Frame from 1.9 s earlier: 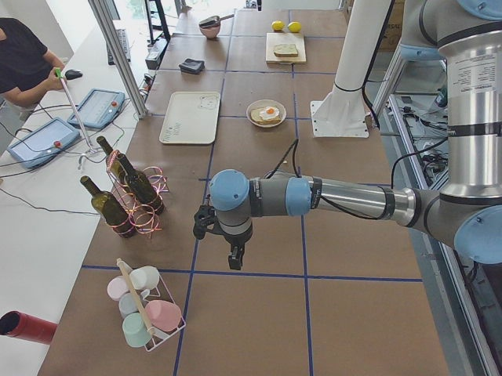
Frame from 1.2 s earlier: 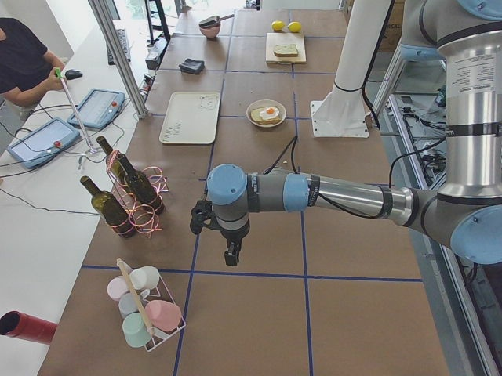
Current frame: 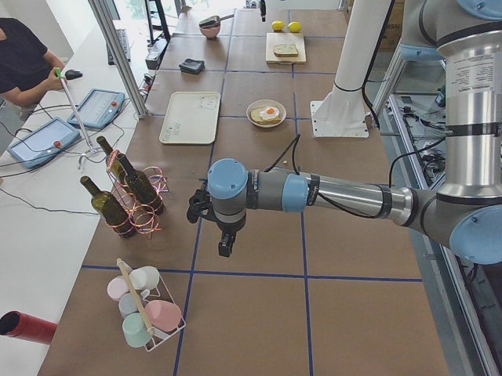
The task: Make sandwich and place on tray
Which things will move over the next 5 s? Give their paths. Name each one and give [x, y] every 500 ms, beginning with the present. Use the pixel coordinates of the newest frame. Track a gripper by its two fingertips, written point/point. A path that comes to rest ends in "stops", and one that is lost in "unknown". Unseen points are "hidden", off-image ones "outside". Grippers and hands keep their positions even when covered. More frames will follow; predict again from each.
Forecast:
robot's left gripper: [229, 251]/[237, 224] [227, 249]/[236, 222] [227, 248]/[236, 221] [228, 248]/[236, 220] [227, 247]/[236, 220] [227, 247]/[236, 220] [227, 247]/[236, 220] [227, 246]/[236, 219] [227, 246]/[236, 219] [227, 244]/[236, 217] [227, 239]/[236, 212]
robot's right gripper: [266, 23]/[264, 18] [274, 34]/[274, 30] [278, 40]/[278, 37] [279, 43]/[279, 40] [281, 45]/[280, 42] [283, 47]/[283, 44] [284, 47]/[284, 45] stops

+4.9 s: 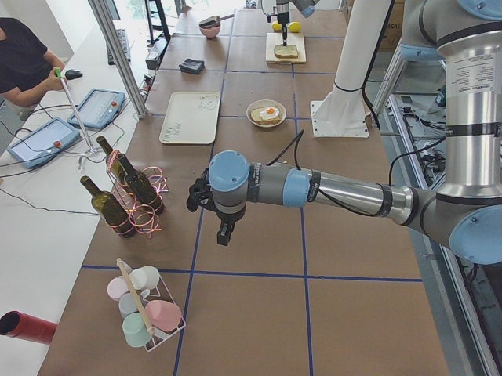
top bread slice: [286, 51] [285, 49] [281, 63] [276, 80] [272, 96] [271, 101] [270, 105] [269, 108] stops
robot's left gripper: [227, 239]/[236, 212] [226, 238]/[236, 211] [226, 238]/[236, 211] [226, 238]/[236, 211] [226, 238]/[236, 211] [226, 238]/[236, 211] [226, 238]/[236, 211] [226, 238]/[236, 211] [229, 229]/[238, 202] [239, 195]/[243, 172] [258, 154]/[257, 136]
robot's right gripper: [286, 47]/[286, 47] [286, 42]/[286, 42] [273, 46]/[273, 46] [267, 66]/[267, 66] [271, 90]/[271, 90] [268, 98]/[269, 98] [267, 101]/[267, 101] [269, 102]/[269, 102] [267, 100]/[267, 101] [251, 80]/[253, 81] [239, 59]/[244, 60]

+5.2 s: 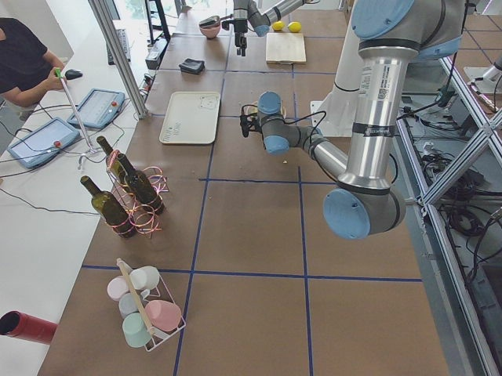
top bread slice: [267, 110] [267, 110] [267, 110] [267, 110] [267, 110] [267, 110] [267, 110] [268, 109] [267, 106] [240, 105] [213, 105]
round beige plate: [266, 114] [266, 114] [266, 114] [266, 114] [266, 114] [266, 114] [266, 114] [266, 113] [265, 109] [239, 109] [212, 109]
bread slice with fried egg: hidden hidden [266, 115] [266, 115] [266, 115] [266, 115] [266, 115] [266, 115] [265, 110] [239, 110] [212, 110]
robot's left gripper: [265, 146]/[263, 130] [270, 136]/[267, 123] [272, 136]/[269, 123] [273, 136]/[270, 125] [273, 134]/[270, 124] [274, 132]/[272, 125] [276, 130]/[274, 125] [275, 128]/[274, 126] [272, 121]/[272, 120] [246, 111]/[246, 110] [214, 117]/[214, 116]
robot's right gripper: [240, 57]/[244, 58] [245, 57]/[247, 56] [243, 51]/[242, 48] [243, 40]/[240, 34] [249, 28]/[245, 21] [251, 28]/[246, 21] stops

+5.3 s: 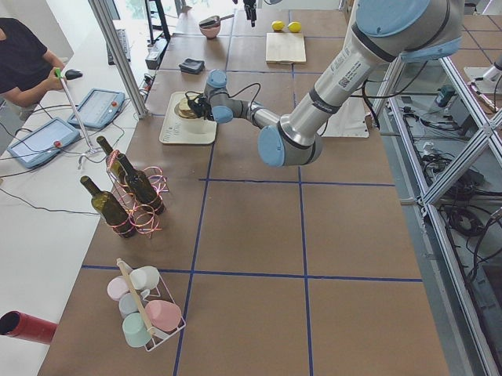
robot's left gripper: [206, 119]/[206, 119] [206, 121]/[205, 120] [207, 123]/[205, 121] [209, 129]/[206, 121] [222, 143]/[221, 134] [229, 187]/[232, 177] [234, 231]/[239, 219] [243, 248]/[248, 233] [247, 259]/[256, 233] stops
robot's right gripper: [255, 28]/[250, 21] [255, 28]/[251, 21] [256, 28]/[251, 22] [256, 28]/[251, 21] [253, 24]/[249, 18] [250, 13]/[248, 7] [253, 6]/outside [257, 2]/outside stops

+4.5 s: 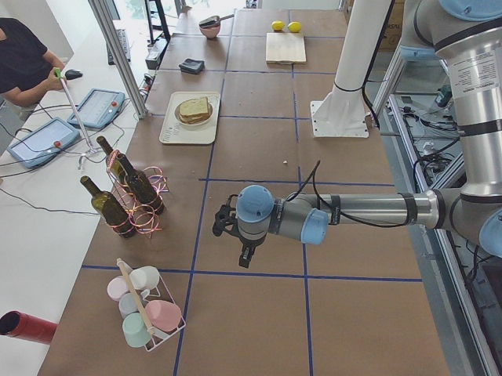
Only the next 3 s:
robot's left gripper: [247, 260]/[255, 235] [247, 262]/[256, 236] [252, 260]/[259, 234] [249, 260]/[256, 232] [243, 262]/[250, 235] [241, 266]/[247, 239] [238, 266]/[245, 239]

